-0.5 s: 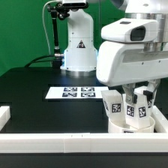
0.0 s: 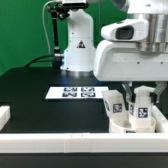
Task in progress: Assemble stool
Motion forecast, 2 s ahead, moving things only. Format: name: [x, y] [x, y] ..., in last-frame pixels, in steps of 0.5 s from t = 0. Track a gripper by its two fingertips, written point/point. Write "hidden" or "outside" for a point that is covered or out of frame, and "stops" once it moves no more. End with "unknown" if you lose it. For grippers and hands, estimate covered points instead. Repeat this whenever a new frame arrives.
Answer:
white stool leg: [140, 112] [145, 112] [149, 112] [153, 113] [156, 114]
white stool leg: [115, 108] [117, 108] [118, 109] [121, 112] [123, 114]
white stool leg: [144, 102] [143, 102] [140, 102] [136, 103] [133, 104]
round white stool seat: [132, 127] [134, 127] [135, 127] [136, 128] [136, 128]
gripper: [135, 102]/[151, 102] [138, 101]/[154, 103] [142, 100]/[156, 104] [145, 100]/[156, 105] [153, 100]/[156, 105]

